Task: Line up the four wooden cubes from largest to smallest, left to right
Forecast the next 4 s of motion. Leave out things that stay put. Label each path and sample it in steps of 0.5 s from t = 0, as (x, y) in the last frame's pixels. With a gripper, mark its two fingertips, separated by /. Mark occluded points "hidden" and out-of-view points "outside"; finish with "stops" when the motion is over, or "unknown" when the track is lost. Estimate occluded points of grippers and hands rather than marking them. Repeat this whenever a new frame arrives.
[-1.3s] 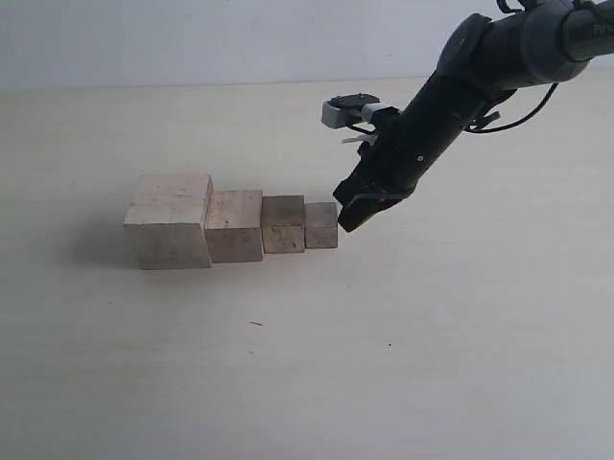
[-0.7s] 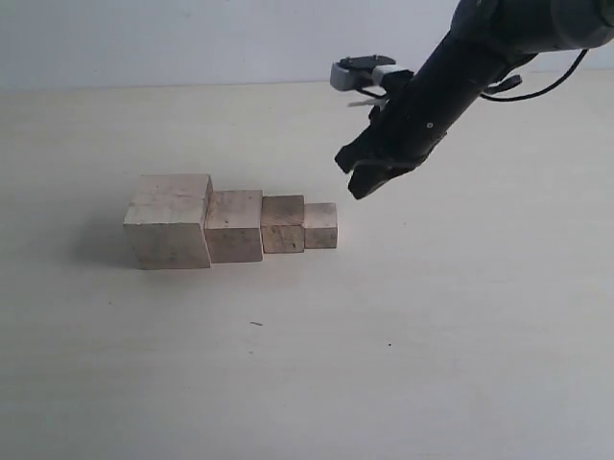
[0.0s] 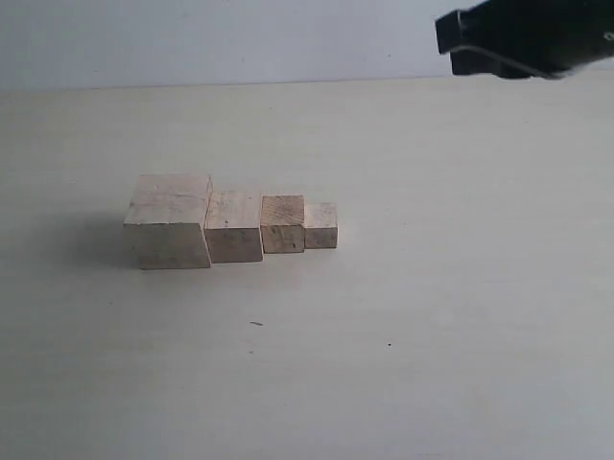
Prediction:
robot's right gripper: (456, 64)/(457, 64) (481, 53)/(482, 53) (580, 5)/(580, 5) outside outside outside stops

